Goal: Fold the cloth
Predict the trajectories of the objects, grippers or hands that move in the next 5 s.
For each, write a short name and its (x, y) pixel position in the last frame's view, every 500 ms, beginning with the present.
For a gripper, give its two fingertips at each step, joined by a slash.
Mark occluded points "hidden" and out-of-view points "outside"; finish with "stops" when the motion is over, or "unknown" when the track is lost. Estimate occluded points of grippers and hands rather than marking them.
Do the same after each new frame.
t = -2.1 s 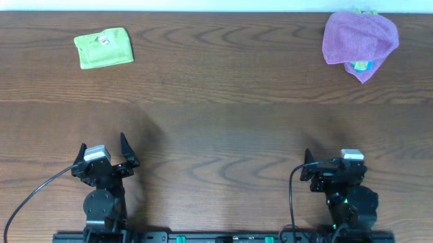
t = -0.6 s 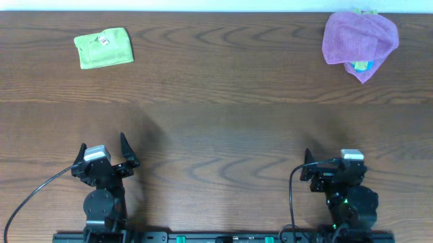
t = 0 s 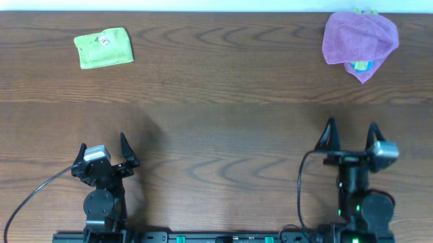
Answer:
purple cloth: (359, 38) (359, 38) (359, 38) (359, 38) (359, 38) (359, 38) (359, 38) (359, 38) (359, 37) (354, 35) (341, 33)
robot's right gripper: (332, 116)/(370, 120) (339, 45)/(372, 57) (343, 60)/(368, 76) (359, 64)/(375, 84) (350, 60)/(361, 78) (353, 60)/(355, 63) (352, 52)/(359, 64) (350, 52)/(357, 65) (349, 50)/(353, 59) (354, 46)/(354, 46) (322, 38)/(322, 38)

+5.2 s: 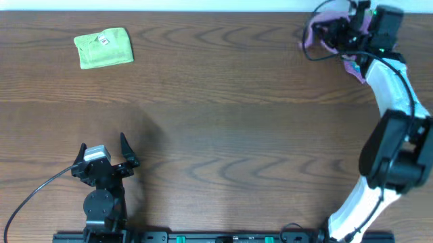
purple cloth: (336, 32) (298, 67) (247, 83) (217, 110) (212, 128) (211, 143) (186, 103) (198, 62) (209, 51) (210, 80) (210, 81)
robot's right gripper: (314, 24)/(314, 24) (296, 38)/(296, 38) (233, 68)/(233, 68) (220, 113)/(220, 113) (221, 139)/(221, 139) (216, 156)/(216, 156) (178, 84)/(178, 84) (208, 25)/(208, 25) (212, 42)/(212, 42) (207, 125)/(225, 113) (215, 80)/(236, 65)

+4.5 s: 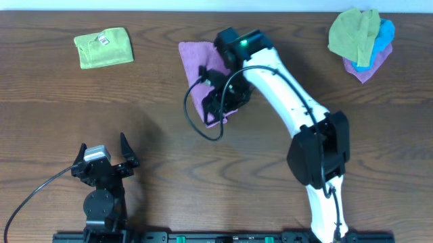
purple cloth: (210, 80) (210, 81) (210, 81) (210, 81) (210, 81) (210, 81) (209, 80) (217, 76) (235, 77) (244, 78) (244, 78)
robot's left gripper: (86, 144)/(121, 134) (86, 144)/(121, 134) (86, 144)/(121, 134) (86, 144)/(121, 134) (86, 144)/(121, 134) (86, 144)/(121, 134) (86, 144)/(121, 134) (86, 144)/(121, 134) (86, 144)/(121, 134) (86, 144)/(121, 134) (104, 139)/(136, 133)
robot's right gripper: (207, 125)/(225, 113) (215, 80)/(236, 65) (222, 58)/(239, 52) (224, 58)/(239, 57) (223, 56)/(233, 58) (224, 55)/(231, 57) (226, 54)/(226, 54) (240, 45)/(240, 45) (281, 56)/(296, 59) (272, 53)/(294, 53) (289, 22)/(323, 18)

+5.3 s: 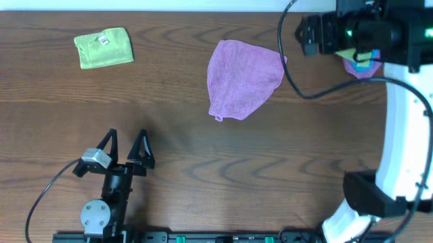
robot's left gripper: (115, 129)/(143, 130) (139, 120)/(164, 123) (159, 79)/(184, 85) (191, 49)/(214, 58) (209, 47)/(229, 58) (217, 60)/(235, 71) (210, 60)/(230, 70) (209, 57)/(230, 64) (201, 70)/(224, 71) (200, 78)/(223, 78) (211, 77)/(225, 76)
robot's right gripper: (295, 38)/(335, 30) (314, 80)/(361, 66) (329, 110)/(379, 101) (367, 133)/(428, 132) (336, 128)/(385, 127) (358, 167)/(414, 168) (348, 158)/(401, 160) (341, 151)/(391, 151) (338, 145)/(387, 145) (335, 138)/(383, 138) (335, 132)/(384, 132)

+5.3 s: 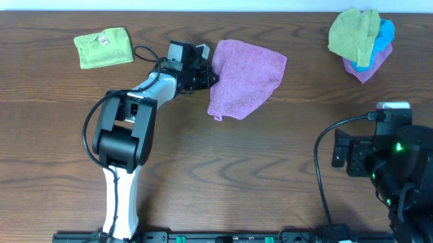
purple cloth: (244, 77) (243, 77) (242, 76) (242, 76) (236, 75) (221, 72) (221, 71) (221, 71) (221, 71) (221, 71) (219, 75)
robot's left gripper: (217, 78)/(218, 78) (210, 68)/(212, 68) (208, 70)/(213, 70) (214, 73)/(214, 73) (193, 57)/(193, 57) (171, 55)/(189, 54) (166, 72)/(180, 71) (182, 76)/(182, 76) (177, 81)/(178, 81) (178, 86)/(178, 86) (174, 100)/(174, 100)
robot's right gripper: (335, 131)/(384, 131) (333, 127)/(381, 127) (333, 124)/(381, 124) (333, 124)/(381, 124) (331, 124)/(378, 123) (304, 106)/(343, 102) (299, 98)/(336, 92) (303, 97)/(335, 91) (308, 101)/(323, 98) (312, 100)/(312, 100) (314, 105)/(314, 105)

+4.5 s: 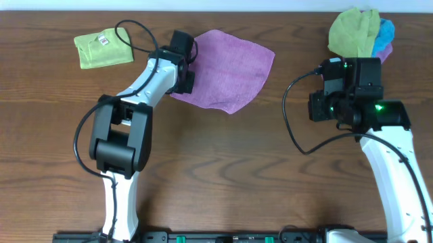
purple cloth: (221, 71) (219, 75) (217, 87) (218, 89) (219, 90) stops
robot's left gripper: (178, 86)/(178, 86) (174, 100)/(174, 100) (182, 123)/(182, 123) (186, 134)/(187, 134) (180, 136)/(181, 136) (192, 117)/(193, 117) (187, 113)/(188, 113) (190, 114)/(191, 114) stops
robot's right gripper: (312, 100)/(312, 100) (314, 105)/(314, 105) (332, 108)/(332, 108) (341, 108)/(341, 108) (333, 107)/(333, 107) (286, 118)/(300, 116) (270, 97)/(285, 96) (258, 88)/(269, 90) (250, 79)/(261, 82) (245, 81)/(256, 84) (231, 95)/(239, 99)

